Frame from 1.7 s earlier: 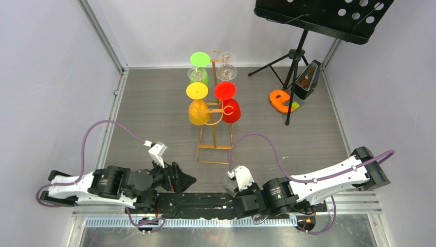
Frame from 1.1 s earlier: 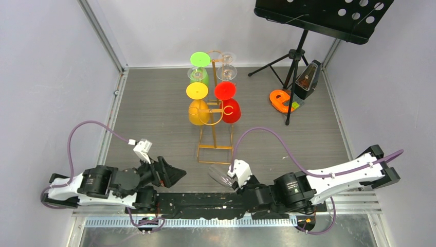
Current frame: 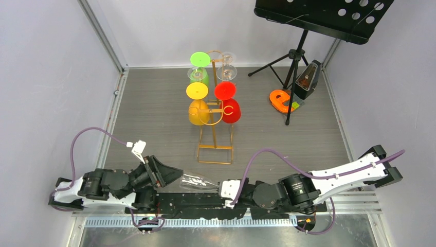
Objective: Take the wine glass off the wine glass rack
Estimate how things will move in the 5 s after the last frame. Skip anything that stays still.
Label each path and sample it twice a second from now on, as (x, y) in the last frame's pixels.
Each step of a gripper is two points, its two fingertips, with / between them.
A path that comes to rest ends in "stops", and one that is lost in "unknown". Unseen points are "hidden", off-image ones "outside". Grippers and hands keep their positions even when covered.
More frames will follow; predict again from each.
clear champagne flute: (204, 184) (206, 182) (209, 182) (211, 183) (204, 183) (201, 184) (200, 183) (197, 179) (182, 160) (166, 146) (158, 135)
robot's left gripper: (178, 170)/(184, 171) (180, 173)/(185, 174) (180, 173)/(185, 174) (181, 174)/(186, 175) (185, 177)/(189, 179) (189, 179)/(190, 180) (189, 179)/(190, 179) (183, 175)/(184, 175) (163, 157)/(164, 157) (154, 145)/(154, 145) (145, 137)/(146, 137)
robot's right gripper: (217, 188)/(218, 183) (219, 186)/(219, 181) (224, 186)/(225, 181) (225, 187)/(225, 183) (219, 187)/(220, 182) (216, 186)/(217, 181) (217, 185)/(217, 180) (222, 185)/(224, 173) (230, 181)/(234, 168) stops

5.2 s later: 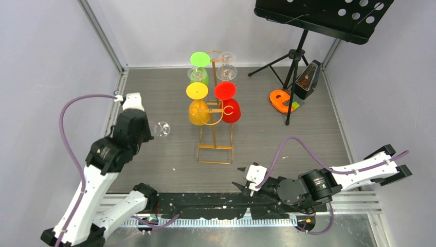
clear champagne flute: (155, 128) (161, 107) (162, 99) (160, 97) (159, 102) stops
robot's left gripper: (145, 127)/(146, 127) (149, 103)/(150, 103) (150, 90)/(150, 90) (150, 88)/(150, 88) (150, 92)/(150, 91) (143, 92)/(156, 89) (143, 88)/(162, 84) (152, 95)/(172, 90) (172, 99)/(188, 95) (184, 93)/(195, 87) (189, 91)/(197, 86)
robot's right gripper: (233, 181)/(237, 168) (237, 181)/(242, 169) (242, 183)/(247, 171) (244, 184)/(249, 171) (245, 184)/(250, 169) (245, 183)/(251, 168) (247, 178)/(257, 161) (252, 171)/(265, 155) (255, 154)/(273, 144) (255, 147)/(273, 138) (259, 147)/(277, 139)

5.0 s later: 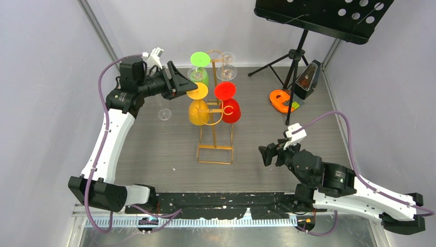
yellow wine glass: (198, 104) (194, 102) (190, 100) (191, 100) (192, 100) (193, 97) (190, 95) (183, 92) (176, 97) (175, 119) (186, 144)
robot's left gripper: (190, 91)/(196, 86) (191, 90)/(196, 86) (194, 89)/(198, 87) (197, 90)/(201, 88) (198, 91)/(200, 90) (198, 91)/(198, 91) (194, 88)/(194, 88) (190, 86)/(190, 86) (179, 89)/(179, 89) (180, 128)/(181, 129) (191, 154)/(192, 154)
robot's right gripper: (259, 147)/(277, 140) (258, 149)/(276, 142) (257, 150)/(274, 143) (257, 151)/(275, 143) (257, 151)/(275, 144) (257, 151)/(275, 144) (257, 151)/(275, 144) (257, 152)/(275, 144) (254, 152)/(273, 143) (254, 154)/(272, 142) (252, 160)/(269, 149)

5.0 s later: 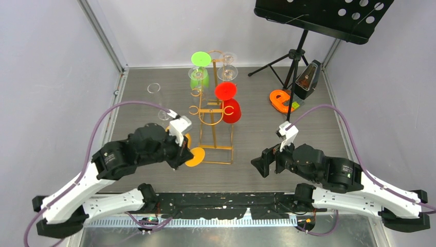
yellow wine glass: (187, 147) (203, 147) (212, 152) (218, 158) (218, 159) (219, 159) (227, 160) (234, 160) (236, 159) (229, 161) (223, 164)
robot's left gripper: (193, 155)/(193, 156) (213, 171)/(213, 171) (221, 180)/(222, 180) (228, 186)/(228, 187) (228, 185)/(228, 185) (224, 180)/(231, 196) (219, 173)/(229, 194) (207, 161)/(220, 177) (199, 153)/(211, 159) (201, 156)/(209, 158) (202, 162)/(208, 163)
robot's right gripper: (252, 161)/(269, 149) (246, 164)/(262, 155) (229, 168)/(243, 160) (218, 176)/(229, 170) (218, 177)/(220, 176) (219, 177)/(221, 176) (232, 179)/(233, 178) (243, 173)/(244, 171) (245, 170)/(246, 168) (242, 170)/(243, 168) (236, 166)/(237, 163)

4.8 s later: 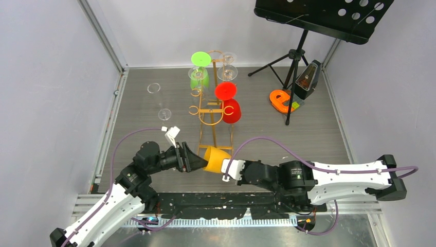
yellow wine glass: (224, 163) (221, 165) (218, 166) (206, 161) (187, 151) (167, 141) (166, 128) (164, 122) (159, 122) stops
robot's left gripper: (201, 161)/(208, 161) (204, 165)/(206, 165) (205, 165)/(205, 165) (194, 162)/(194, 162) (169, 155)/(169, 155) (154, 141)/(155, 141) (155, 123)/(155, 123) (152, 119)/(152, 119) (148, 120)/(148, 120) (141, 120)/(151, 117) (135, 115)/(151, 110)
robot's right gripper: (238, 166)/(238, 164) (234, 166)/(234, 164) (233, 166)/(233, 164) (235, 170)/(239, 157) (243, 165)/(250, 151) (242, 166)/(251, 151) (241, 171)/(249, 157) (244, 174)/(253, 162) stops

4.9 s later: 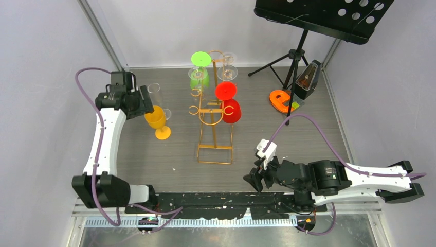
robot's left gripper: (135, 116)/(151, 111) (145, 101)/(162, 95) (165, 77)/(178, 70) (181, 76)/(191, 67) (191, 73)/(196, 69) (193, 71)/(195, 69) (194, 70)/(195, 69) (198, 69)/(199, 68) stops

